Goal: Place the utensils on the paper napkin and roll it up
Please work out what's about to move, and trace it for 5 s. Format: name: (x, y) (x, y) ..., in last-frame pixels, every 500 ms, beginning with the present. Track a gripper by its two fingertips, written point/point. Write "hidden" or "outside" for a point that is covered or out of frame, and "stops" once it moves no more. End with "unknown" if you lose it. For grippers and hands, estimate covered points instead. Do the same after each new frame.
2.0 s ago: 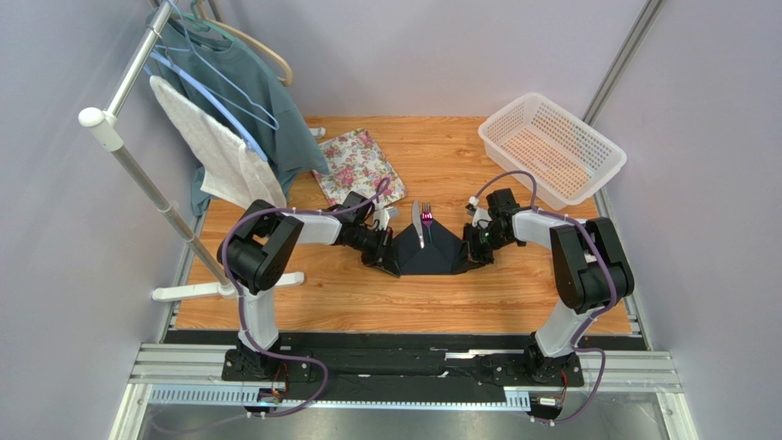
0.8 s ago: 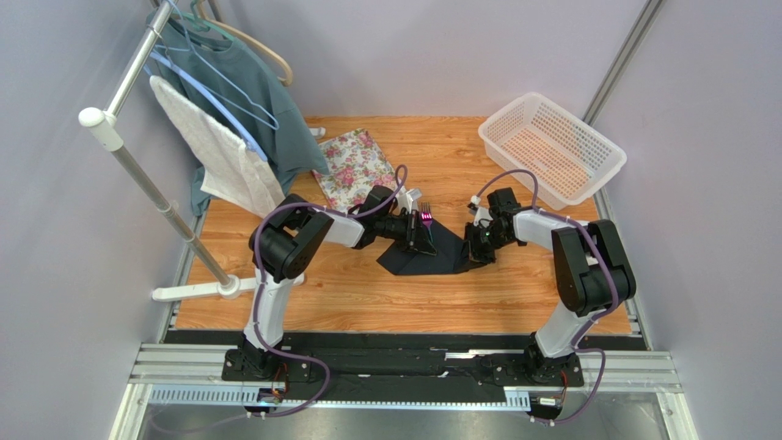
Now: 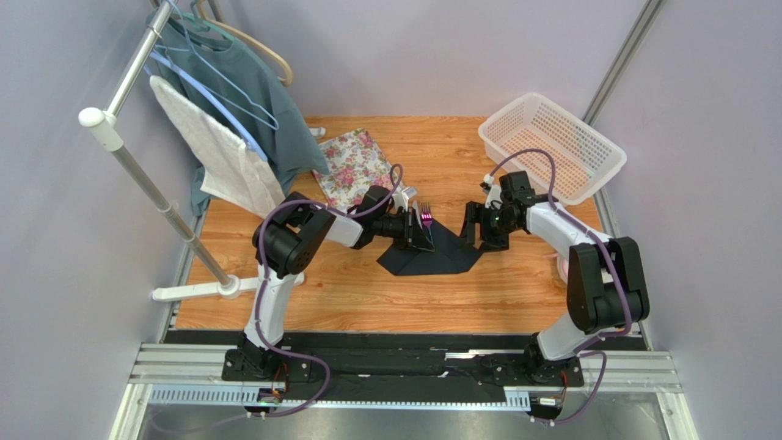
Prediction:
robot's left gripper: (434, 248)/(434, 248) (434, 248)/(434, 248) (433, 248)/(433, 248) (433, 248)/(433, 248) (433, 249)/(433, 249) (433, 249)/(433, 249) (433, 249)/(433, 249) (431, 247)/(431, 247) (426, 245)/(426, 245) (416, 260)/(416, 260) (418, 258)/(418, 258)
robot's right gripper: (457, 247)/(478, 251) (458, 252)/(483, 259) (441, 243)/(456, 254) (437, 246)/(447, 256) (439, 251)/(451, 263) (442, 254)/(454, 267) (446, 253)/(446, 254) (437, 258)/(437, 258) (437, 259)/(437, 259) (435, 259)/(435, 259) (430, 256)/(430, 256)

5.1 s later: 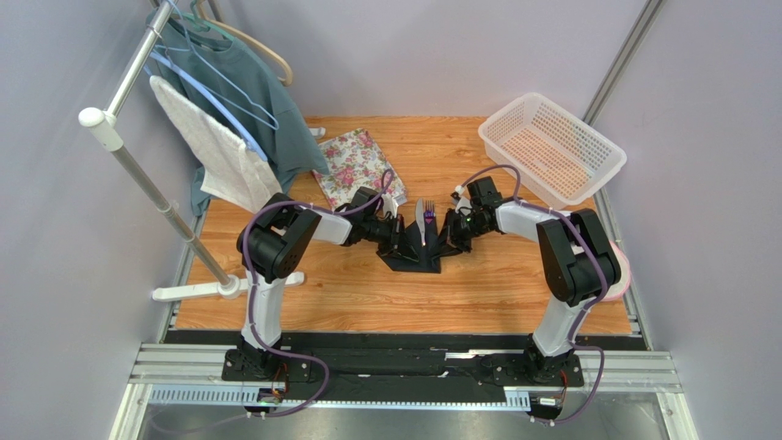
robot's left gripper: (418, 258)/(418, 258) (418, 258)/(418, 258) (415, 257)/(415, 257) (389, 237)/(395, 234) (400, 221)/(403, 219) (417, 229)/(419, 228) (415, 237)/(415, 237) (410, 239)/(410, 239) (409, 237)/(409, 237) (412, 236)/(412, 235) (407, 256)/(407, 256)
robot's right gripper: (429, 256)/(429, 256) (421, 256)/(421, 256) (412, 253)/(422, 260) (404, 244)/(423, 260) stops

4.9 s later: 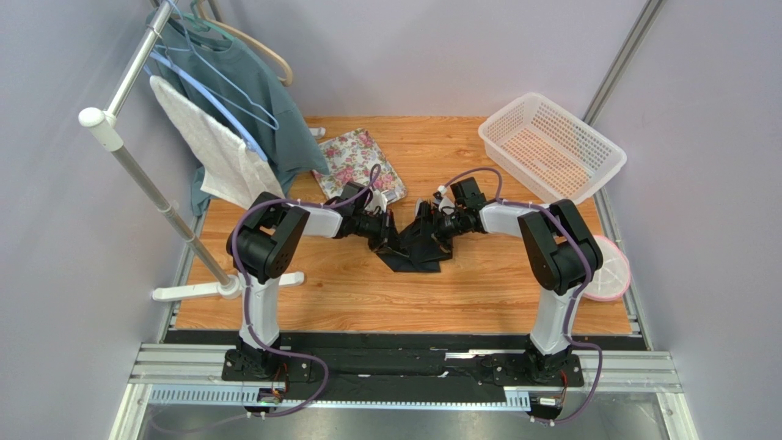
robot's right gripper: (401, 245)/(419, 259) (414, 244)/(416, 244) (423, 257)/(423, 257) (422, 262)/(422, 262) (422, 262)/(422, 262) (423, 238)/(423, 238) (420, 241)/(420, 242) (416, 241)/(416, 241) (416, 240)/(417, 241) (417, 236)/(420, 238) (420, 250)/(421, 250)

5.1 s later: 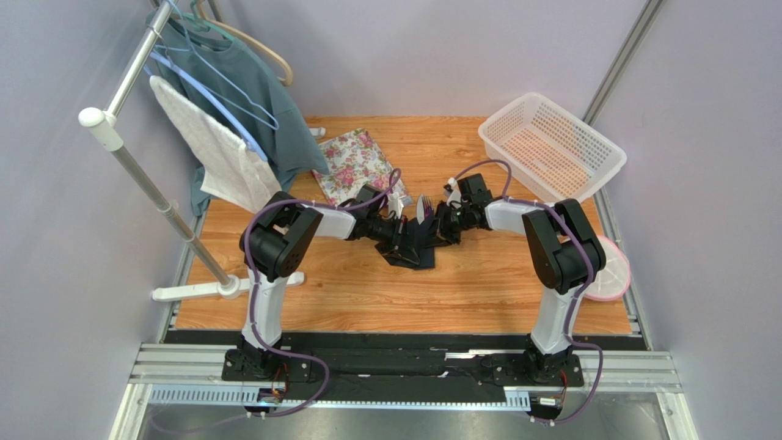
robot's right gripper: (420, 244)/(420, 245) (417, 230)/(417, 230) (419, 228)/(421, 229) (422, 245)/(422, 246) (425, 255)/(426, 257) (428, 266)/(429, 267) (427, 236)/(429, 237) (425, 232)/(426, 233) (419, 232)/(419, 232) stops

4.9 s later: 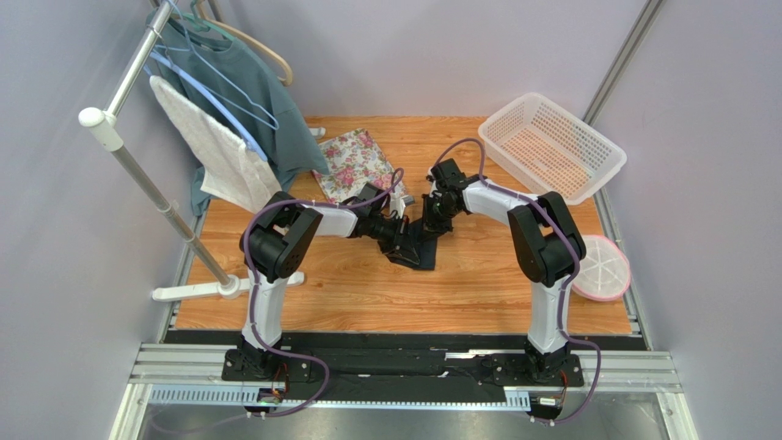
robot's left gripper: (418, 262)/(418, 262) (418, 262)/(418, 262) (418, 262)/(418, 262) (418, 262)/(418, 262) (415, 261)/(419, 261) (376, 244)/(389, 241) (387, 238)/(399, 236) (404, 242)/(415, 240) (413, 241)/(423, 239) (414, 242)/(425, 239) (399, 252)/(410, 247)

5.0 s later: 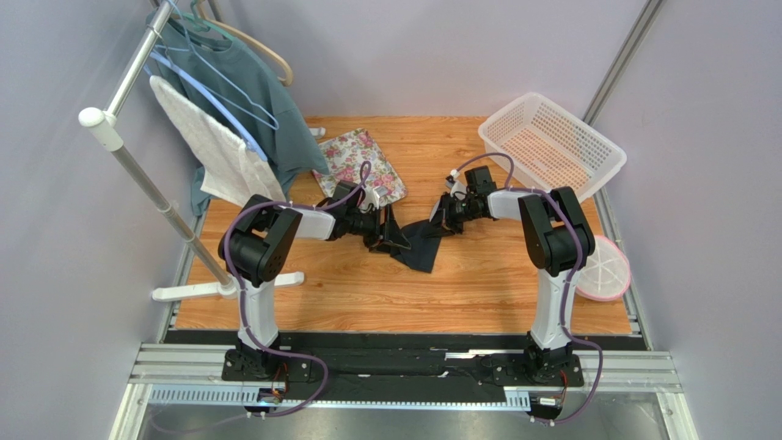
robot's left gripper: (399, 252)/(410, 247) (402, 250)/(412, 241) (401, 256)/(411, 246) (398, 240)/(407, 234) (401, 244)/(401, 244) (420, 242)/(420, 242) (412, 245)/(418, 241) (407, 238)/(412, 235) (414, 235)/(414, 235) (429, 251)/(429, 251) (422, 258)/(422, 258)

